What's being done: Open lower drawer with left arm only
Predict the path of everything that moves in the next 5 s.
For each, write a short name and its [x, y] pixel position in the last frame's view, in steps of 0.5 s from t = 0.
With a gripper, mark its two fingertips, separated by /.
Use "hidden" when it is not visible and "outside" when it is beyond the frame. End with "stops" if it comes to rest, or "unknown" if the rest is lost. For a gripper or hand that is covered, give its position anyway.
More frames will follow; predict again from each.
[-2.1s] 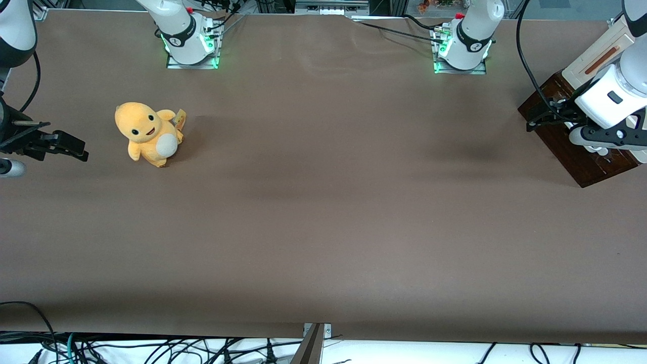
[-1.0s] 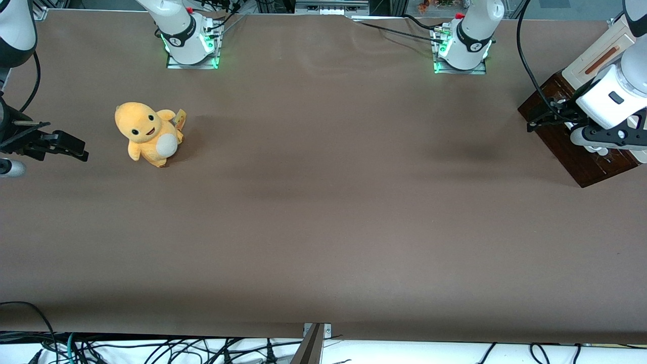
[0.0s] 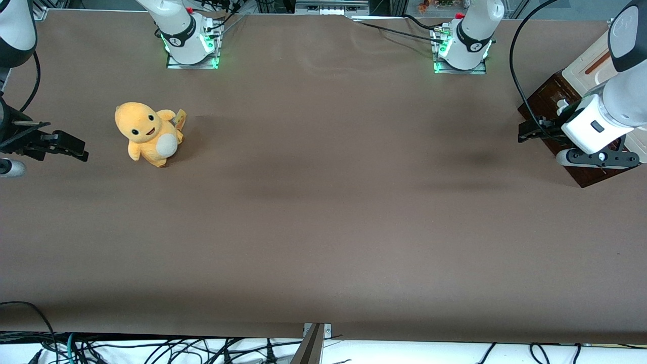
gripper: [520, 138]/[558, 140] [526, 137]/[569, 132] [535, 133]/[577, 121] [517, 133]/[550, 121] [524, 128]/[547, 117] [547, 133]/[570, 124] [557, 133]/[576, 123] [568, 132]/[584, 123] [576, 128]/[582, 125] stops

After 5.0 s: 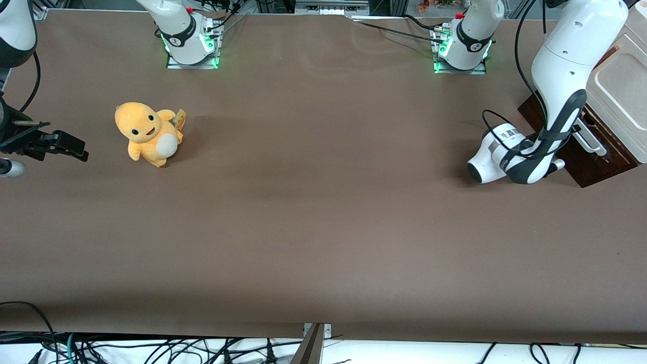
dark wooden drawer with white handle: [603, 121] [596, 124] [590, 127] [585, 128] [583, 129] [581, 130] [580, 132] [577, 133] stops
gripper: [575, 128]/[579, 125] [565, 133]/[569, 130] [561, 135]/[565, 132] [555, 137]/[559, 135] [553, 139]/[556, 136] [552, 139]/[555, 137] [549, 140]/[553, 138] [546, 140]/[550, 138] [540, 140]/[546, 135] [532, 145]/[548, 133] [515, 149]/[536, 136]

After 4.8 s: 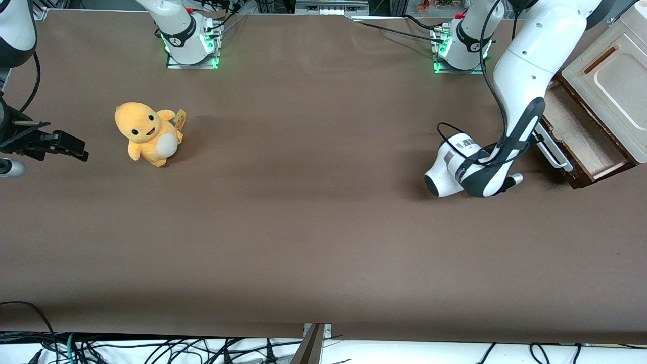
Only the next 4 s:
gripper: [524, 148]/[542, 136] [512, 149]/[538, 135] [505, 125]/[540, 108] [483, 121]/[521, 107] [501, 126]/[541, 123] [518, 131]/[557, 134] [513, 125]/[553, 130] [515, 125]/[554, 129] [520, 126]/[560, 126]

